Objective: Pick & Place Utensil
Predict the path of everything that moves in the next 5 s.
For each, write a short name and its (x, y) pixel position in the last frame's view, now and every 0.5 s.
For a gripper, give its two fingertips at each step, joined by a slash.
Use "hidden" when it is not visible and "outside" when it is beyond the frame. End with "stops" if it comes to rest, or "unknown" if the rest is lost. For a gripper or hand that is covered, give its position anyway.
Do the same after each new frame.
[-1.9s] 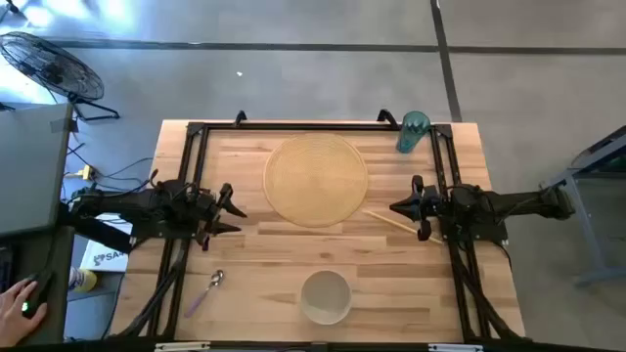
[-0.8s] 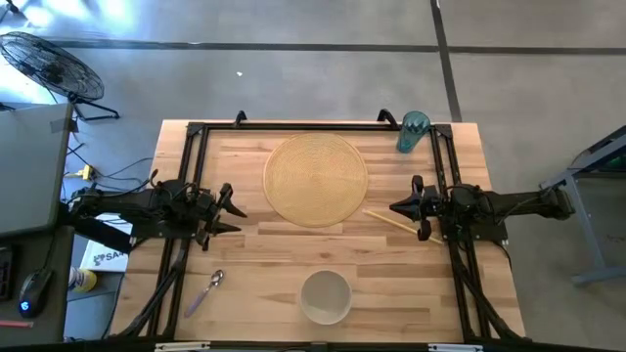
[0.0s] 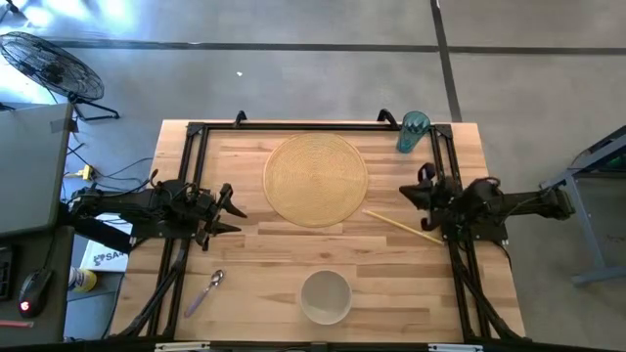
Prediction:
robot's right gripper: (399, 189)/(399, 188) (414, 155)/(414, 155) (404, 171)/(404, 171) (385, 187)/(385, 187) (360, 213)/(360, 212) (329, 261)/(329, 260) (320, 311)/(319, 307) (322, 329)/(319, 315) (329, 325)/(326, 312) (333, 330)/(330, 319) (333, 331)/(330, 323)

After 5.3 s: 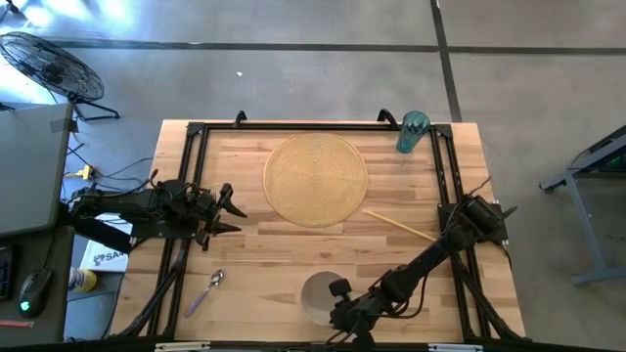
beige bowl: (326, 298) (323, 296) (319, 289) (312, 260) (310, 226) (312, 198) (315, 169) stops
robot's right gripper: (332, 328)/(331, 325) (330, 325)/(330, 324) (326, 318)/(326, 318) (316, 292)/(316, 291) (303, 232)/(303, 231) (306, 192)/(306, 191) (309, 187)/(309, 187) (310, 186)/(310, 186) (310, 186)/(310, 185) stops

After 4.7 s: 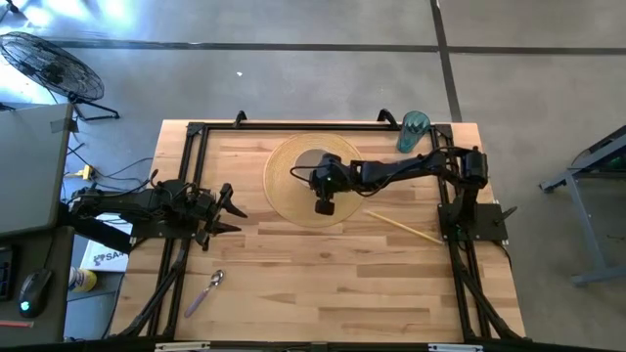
robot's right gripper: (311, 188)/(312, 183) (309, 188)/(311, 179) (299, 192)/(302, 179) (332, 211)/(334, 197) (375, 220)/(381, 202) (388, 210)/(408, 192) (386, 186)/(408, 181) (393, 164)/(415, 163) (391, 154)/(413, 155) (396, 149)/(418, 151) (398, 146)/(420, 148)

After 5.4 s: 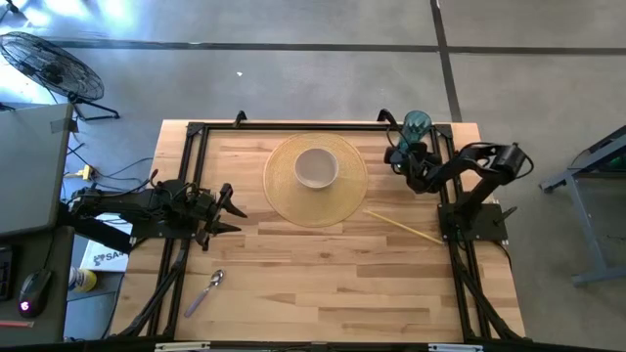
teal drinking glass: (414, 131) (415, 131) (416, 130) (417, 130) (412, 132) (391, 134) (367, 134) (358, 134) (349, 134) stops
robot's right gripper: (399, 144)/(421, 148) (401, 137)/(423, 141) (403, 132)/(425, 137) (405, 131)/(425, 136) (401, 133)/(421, 137) (383, 138)/(403, 138) (345, 141)/(361, 129) (338, 140)/(352, 128) (337, 143)/(350, 131) (337, 148)/(351, 134) (341, 153)/(356, 138)

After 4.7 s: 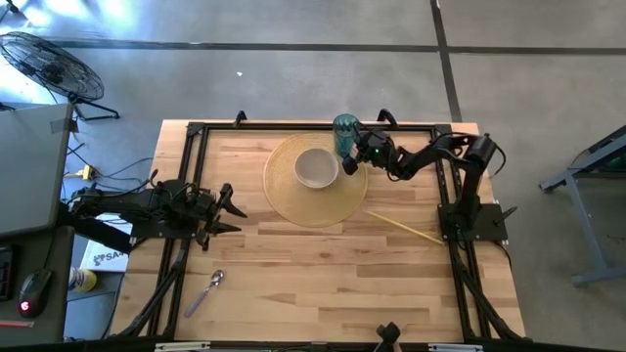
yellow straw: (403, 227) (403, 227) (403, 227) (403, 227) (403, 227) (403, 227) (403, 228) (391, 226) (365, 200) (340, 138) (344, 93)
robot's right gripper: (338, 151)/(353, 137) (346, 159)/(360, 143) (363, 189)/(375, 172) (384, 224)/(394, 210) (393, 229)/(398, 219) (393, 226)/(397, 219) (393, 225)/(394, 222) (387, 223)/(387, 223) (353, 199)/(353, 199) (328, 121)/(328, 121) (341, 90)/(341, 90)

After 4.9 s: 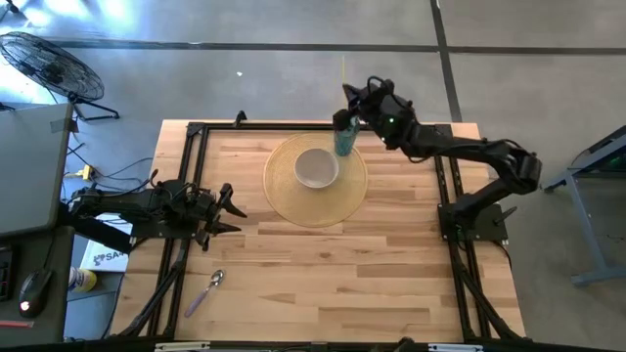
yellow straw: (344, 91) (342, 101) (340, 111) (337, 121) stops
robot's left gripper: (247, 219)/(242, 230) (247, 219)/(242, 230) (247, 219)/(242, 230) (247, 218)/(242, 230) (247, 218)/(242, 230) (247, 218)/(242, 230) (225, 238)/(214, 248) (239, 244)/(231, 254) (247, 272)/(240, 283) (227, 289)/(228, 300) (215, 287)/(219, 298)
robot's right gripper: (343, 87)/(343, 87) (348, 113)/(348, 113) (342, 118)/(347, 115) (323, 143)/(327, 138) (315, 218)/(315, 210) (319, 242)/(318, 233) (322, 247)/(322, 239) (322, 247)/(322, 238) (322, 246)/(322, 237) stops

